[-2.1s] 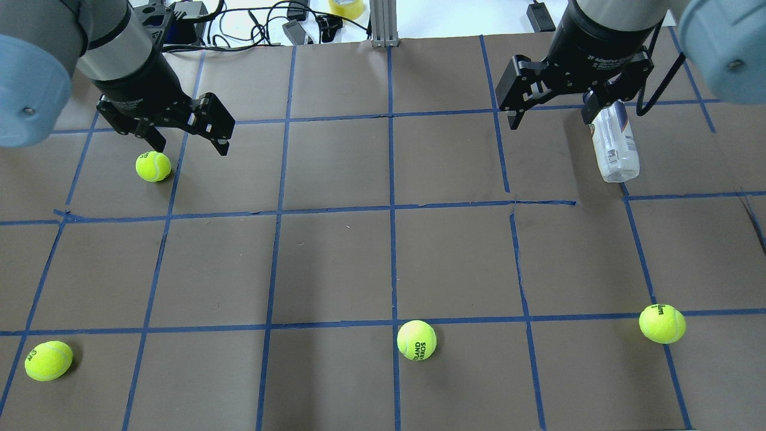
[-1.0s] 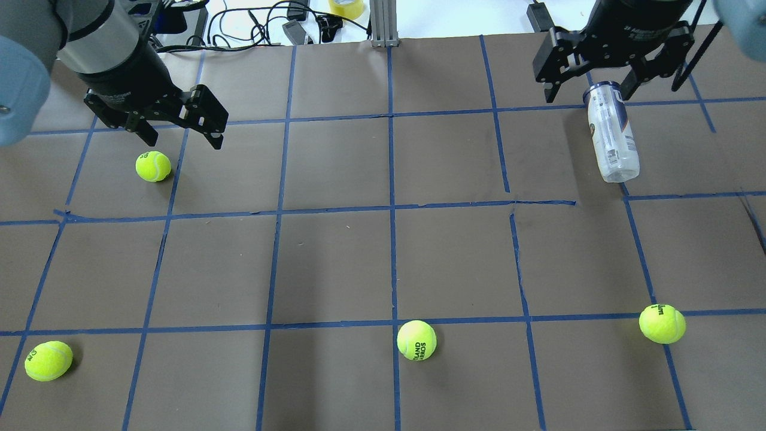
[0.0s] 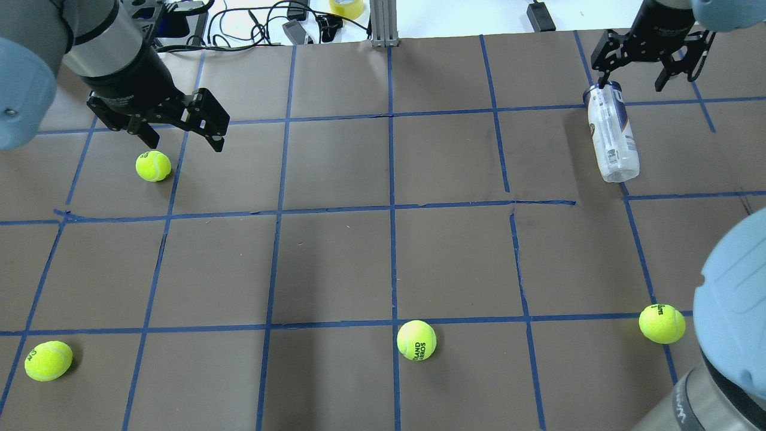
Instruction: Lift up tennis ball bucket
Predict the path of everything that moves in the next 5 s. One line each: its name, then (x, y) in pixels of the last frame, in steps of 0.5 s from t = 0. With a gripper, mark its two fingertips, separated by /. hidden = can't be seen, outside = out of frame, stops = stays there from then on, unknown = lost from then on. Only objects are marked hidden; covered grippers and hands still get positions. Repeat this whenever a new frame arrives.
white and blue tennis ball can: (612, 132) (612, 132) (612, 132) (612, 132) (612, 132) (612, 132) (612, 132) (605, 127) (598, 121) (559, 122) (490, 131)
robot's left gripper: (159, 145)/(219, 147) (157, 144)/(216, 147) (156, 145)/(216, 147) (156, 145)/(215, 147) (155, 144)/(215, 147) (155, 144)/(214, 147) (155, 144)/(214, 147) (155, 144)/(214, 147) (155, 144)/(214, 146) (153, 144)/(213, 146) (135, 140)/(195, 140)
robot's right gripper: (603, 85)/(656, 88) (602, 103)/(648, 105) (602, 113)/(645, 115) (593, 116)/(635, 119) (590, 125)/(631, 128) (587, 129)/(627, 132) (586, 132)/(626, 135) (588, 134)/(623, 136) (587, 130)/(618, 130) (539, 122)/(570, 116) (471, 144)/(497, 127)

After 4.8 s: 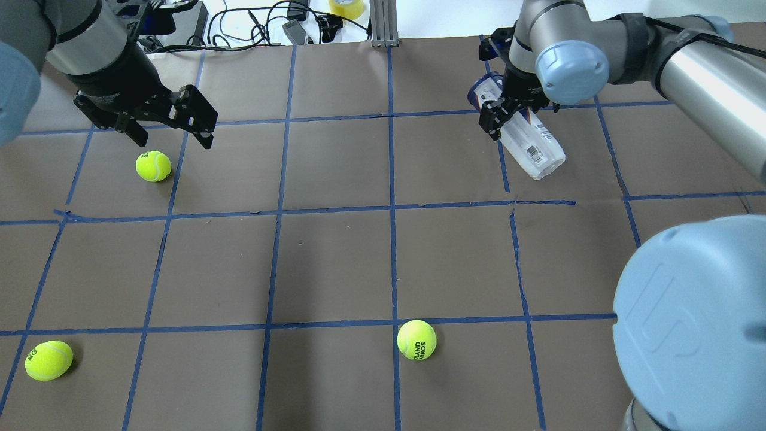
white and blue tennis ball can: (517, 127) (453, 139) (397, 159) (379, 173) (361, 187) (345, 200) (344, 199) (343, 199) (342, 191) (343, 181) (343, 175)
robot's left gripper: (149, 143)/(208, 144) (115, 139)/(176, 136) (107, 139)/(168, 136) (107, 140)/(168, 136) (107, 140)/(168, 137) (108, 141)/(169, 138) (108, 142)/(169, 138) (108, 142)/(169, 138) (110, 143)/(170, 139) (117, 147)/(176, 142) (187, 154)/(234, 143)
robot's right gripper: (497, 136)/(525, 124) (433, 157)/(453, 133) (373, 183)/(382, 153) (353, 204)/(352, 171) (343, 219)/(343, 187) (344, 221)/(345, 190) (342, 225)/(345, 190) (340, 222)/(344, 185) (344, 204)/(350, 164) (401, 169)/(415, 129) (475, 142)/(501, 104)

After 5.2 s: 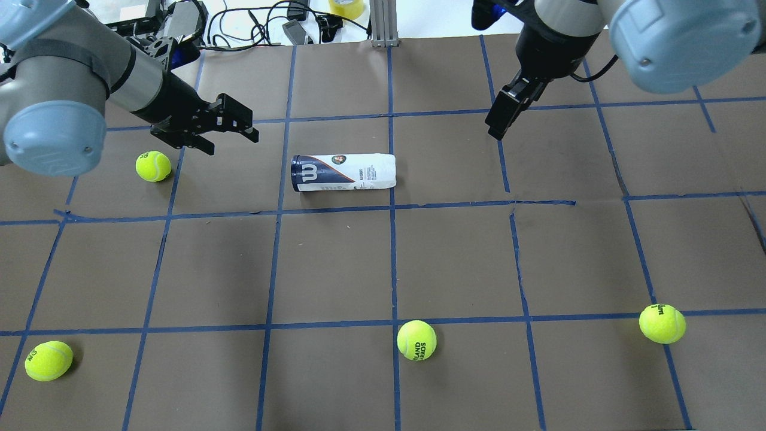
white and blue tennis ball can: (343, 172) (343, 172) (343, 172) (343, 172) (343, 172) (343, 172) (343, 170) (328, 150) (305, 123) (299, 117) (305, 117)
robot's left gripper: (213, 151)/(254, 139) (254, 140)/(286, 124) (276, 153)/(303, 137) (290, 163)/(314, 143) (296, 168)/(319, 147) (302, 173)/(324, 150) (313, 166)/(320, 158) (310, 137)/(311, 136) (299, 93)/(299, 93) (305, 99)/(305, 99) (314, 95)/(314, 95)
robot's right gripper: (495, 135)/(528, 99) (532, 116)/(589, 92) (539, 133)/(606, 124) (535, 129)/(602, 122) (528, 130)/(593, 123) (528, 131)/(593, 123) (523, 124)/(587, 117) stops

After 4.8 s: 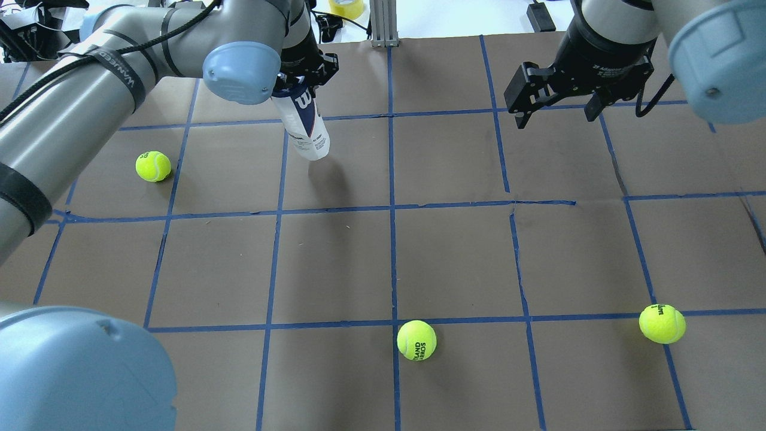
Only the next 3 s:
robot's left gripper: (309, 94)/(309, 94) (319, 101)/(319, 101) (313, 109)/(333, 106) (295, 102)/(342, 95) (281, 86)/(331, 77) (211, 79)/(267, 74) (168, 98)/(226, 93)

